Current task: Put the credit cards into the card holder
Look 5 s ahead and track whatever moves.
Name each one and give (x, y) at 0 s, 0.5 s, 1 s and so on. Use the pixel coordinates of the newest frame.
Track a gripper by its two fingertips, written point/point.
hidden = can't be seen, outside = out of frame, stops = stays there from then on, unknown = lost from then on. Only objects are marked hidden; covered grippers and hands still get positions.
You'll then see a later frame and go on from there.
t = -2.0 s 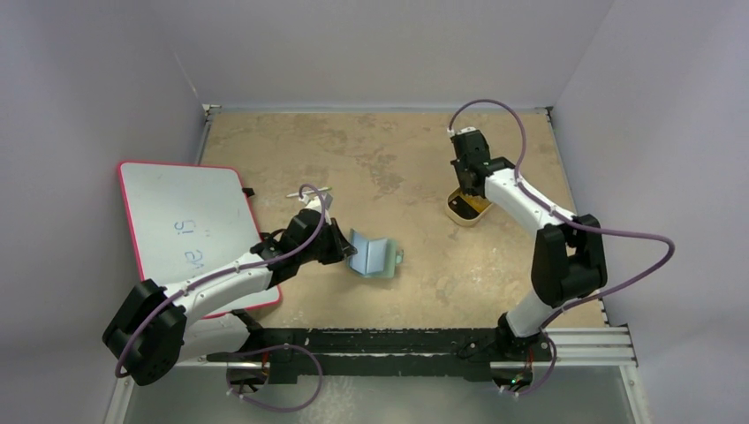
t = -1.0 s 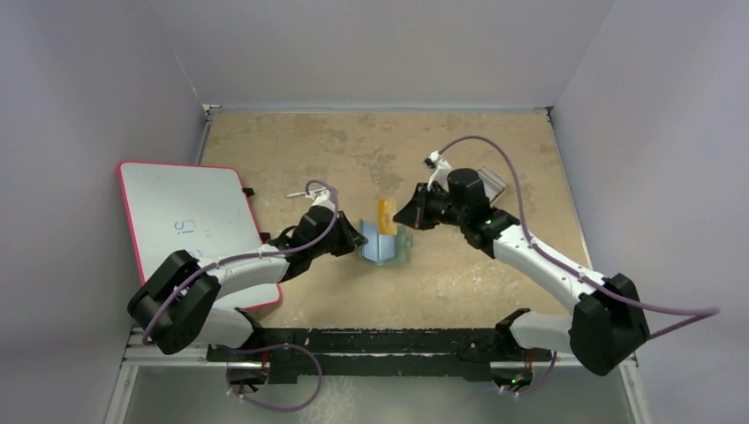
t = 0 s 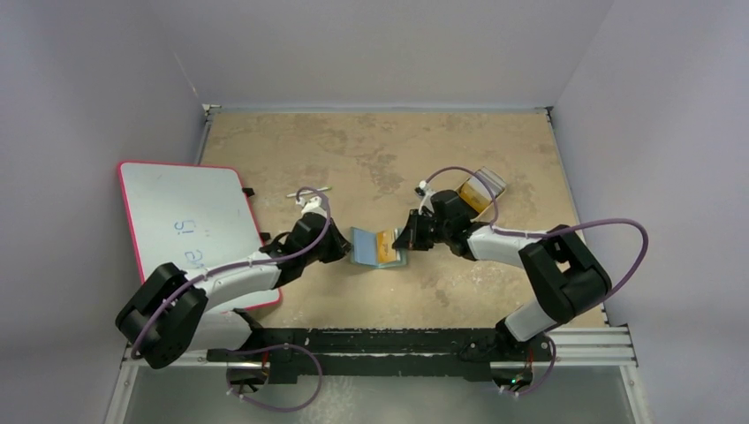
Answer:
gold credit card: (387, 246) (385, 249) (386, 245) (384, 246) (382, 250) (381, 251) (375, 252) (369, 252) stops
robot's right gripper: (393, 245)/(393, 245) (391, 250)/(391, 250) (392, 242)/(392, 242) (389, 242)/(389, 242) (389, 248)/(389, 248) (387, 250)/(387, 250) (378, 251)/(378, 251) (376, 247)/(380, 248) (371, 249)/(375, 250) (370, 250)/(374, 251) (378, 246)/(380, 247)

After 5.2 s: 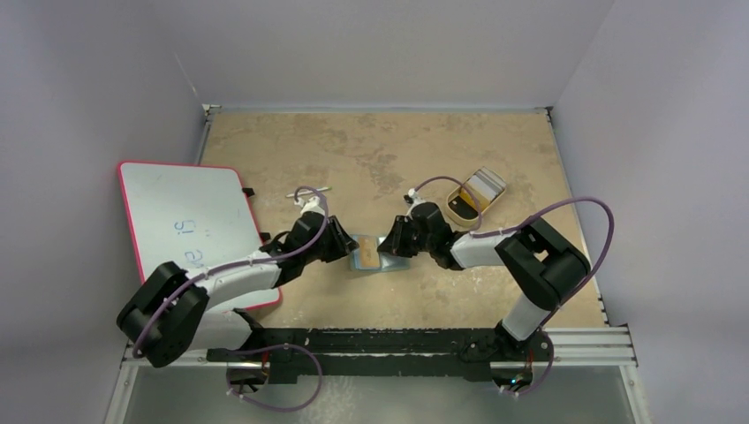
robot's left gripper: (351, 247)/(358, 244) (355, 248)/(361, 245) (362, 240)/(369, 237) (360, 242)/(368, 239) (358, 245)/(366, 242) (358, 247)/(366, 243) (359, 246)/(367, 243) (357, 247)/(366, 244) (359, 247)/(367, 243) (363, 246)/(372, 242) (366, 245)/(373, 242)

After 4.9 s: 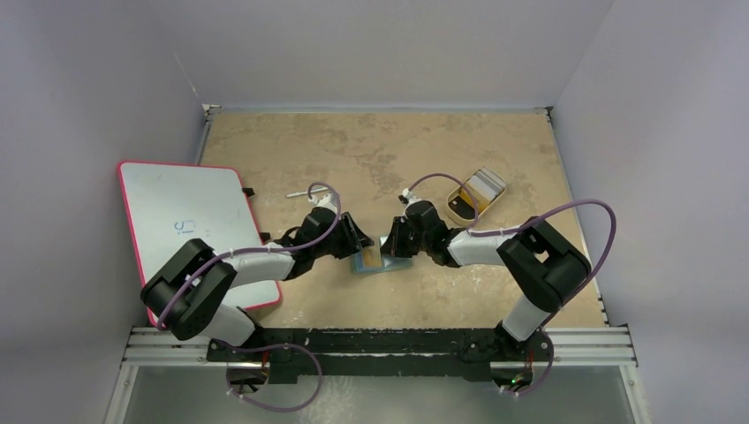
gold credit card: (371, 254) (376, 254) (382, 253) (399, 248) stops
gold credit card: (473, 196) (473, 196) (473, 196) (473, 196) hidden hidden (475, 200) (476, 200) (477, 199) (472, 195) (447, 185)
robot's left gripper: (365, 245)/(373, 242) (368, 244)/(375, 241) (378, 241)/(385, 238) (388, 237)/(396, 235) (394, 236)/(402, 234) (379, 230)/(388, 228) (359, 240)/(368, 238) stops
robot's right gripper: (380, 250)/(380, 250) (389, 248)/(389, 248) (396, 247)/(396, 247) (423, 221)/(425, 222) (455, 177)/(467, 178) (463, 181)/(481, 178) (473, 194)/(491, 189) (481, 192)/(491, 189) (486, 187)/(491, 186) (481, 182)/(481, 182) (461, 175)/(461, 175)

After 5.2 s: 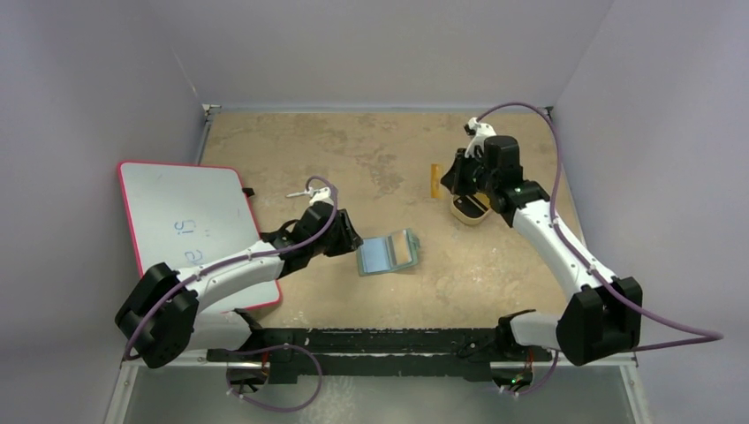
gold credit card: (435, 180) (410, 212) (392, 239) (393, 242) (396, 239) (396, 246) (397, 253) (396, 255) (386, 255) (377, 255) (375, 255)
robot's left gripper: (351, 243)/(361, 241) (350, 251)/(359, 249) (359, 251)/(362, 251) (360, 256)/(361, 255) (360, 254)/(361, 254) (361, 253)/(362, 253) (361, 253)/(361, 253) (361, 253)/(361, 253) (358, 254)/(359, 253) stops
robot's right gripper: (442, 180)/(442, 180) (399, 215)/(399, 215) (397, 236)/(397, 236) (398, 240)/(398, 240) (401, 235)/(401, 235) (400, 243)/(400, 243) (401, 249)/(401, 249) (400, 252)/(400, 252) (396, 253)/(396, 253) (378, 251)/(382, 252) (379, 252)/(386, 253)

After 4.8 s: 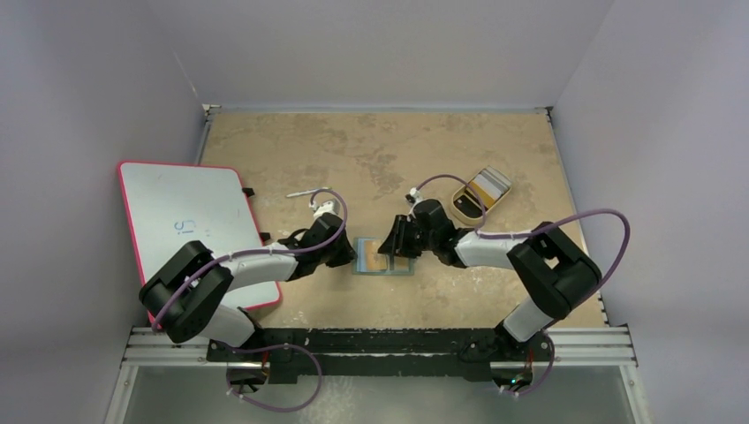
gold card with black stripe: (480, 194) (480, 194) (480, 194) (480, 194) hidden hidden hidden hidden hidden (470, 200) (445, 206)
robot's left gripper: (354, 255)/(355, 254) (355, 255)/(355, 255) (350, 257)/(351, 257) (346, 241)/(358, 239) (337, 234)/(359, 233) (323, 229)/(348, 232) (320, 229)/(345, 232) (319, 229)/(344, 232) (319, 229)/(344, 232) (318, 228)/(343, 232) (325, 229)/(348, 229)
robot's right gripper: (380, 250)/(386, 251) (374, 254)/(380, 254) (369, 254)/(376, 255) (386, 219)/(398, 217) (449, 178)/(463, 175) (474, 193)/(488, 189) (480, 196)/(494, 190) (483, 192)/(493, 188) (487, 192)/(489, 191) (479, 190)/(479, 190) (462, 185)/(462, 185)

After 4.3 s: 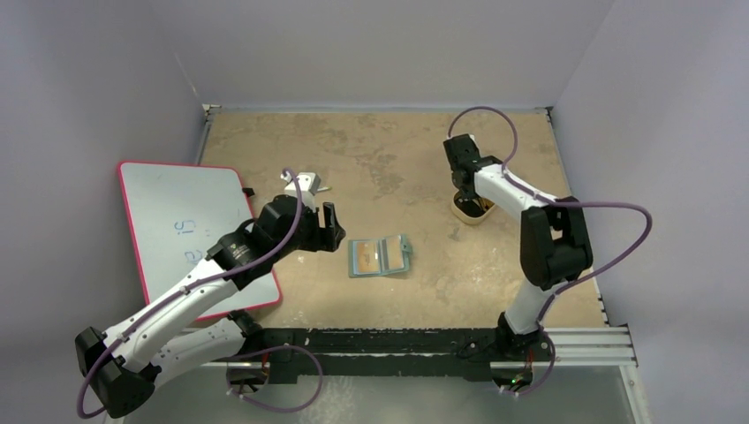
gold card with black stripe: (479, 198) (454, 204) (428, 210) (403, 217) (393, 221) (384, 226) (366, 230) (366, 237) (372, 245) (374, 252) (377, 255)
robot's left gripper: (319, 229)/(343, 232) (320, 227)/(344, 229) (341, 230)/(361, 227) (373, 216)/(385, 212) (389, 211)/(390, 211) (379, 216)/(380, 216) (362, 225)/(363, 224) (357, 231)/(357, 231) (365, 235)/(366, 234) (367, 242)/(368, 242) (367, 248)/(368, 248)
robot's right gripper: (482, 193)/(482, 193) (473, 185)/(473, 185) (432, 198)/(432, 198) (410, 221)/(410, 221) (405, 227)/(405, 227) (405, 226)/(411, 224) (395, 224)/(408, 223) (400, 233)/(416, 231) (404, 243)/(412, 242) stops

